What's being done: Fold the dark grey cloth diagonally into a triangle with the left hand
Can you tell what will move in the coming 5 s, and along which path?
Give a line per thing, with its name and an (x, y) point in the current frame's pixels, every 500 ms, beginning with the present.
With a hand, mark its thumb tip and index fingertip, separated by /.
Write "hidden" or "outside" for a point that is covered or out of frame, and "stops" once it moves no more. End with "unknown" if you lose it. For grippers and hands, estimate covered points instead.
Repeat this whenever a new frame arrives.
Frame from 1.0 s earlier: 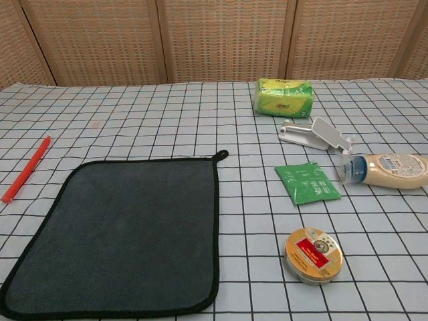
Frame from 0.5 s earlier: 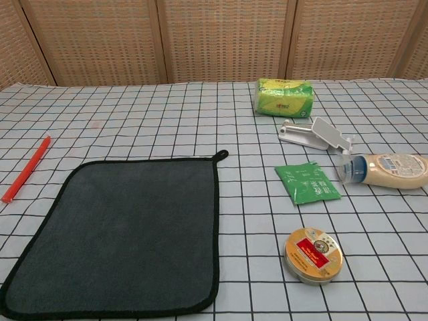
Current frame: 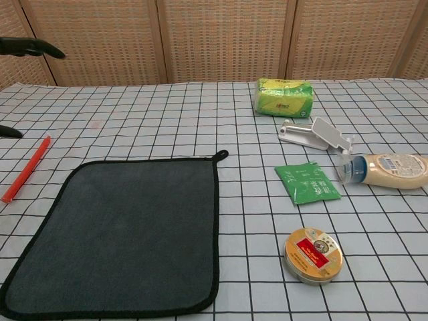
dark grey cloth with yellow underside: (124, 237) (124, 237) (124, 237) (124, 237) (124, 237) (126, 234) (123, 236) (118, 241) (105, 249) (97, 251) (91, 253)
five-fingered robot left hand: (22, 135)/(64, 56) (150, 136)/(169, 118) (191, 157)/(205, 143) (201, 171)/(213, 159) (205, 167)/(209, 165) (199, 159)/(203, 156) (169, 165)/(173, 159) (119, 203)/(126, 195) (58, 255)/(74, 242) (23, 277)/(41, 264) (6, 292)/(23, 280)

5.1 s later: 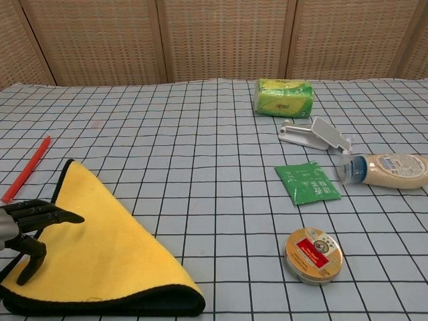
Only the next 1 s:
five-fingered robot left hand: (3, 294)/(20, 283) (0, 301)/(10, 290) (0, 305)/(45, 258)

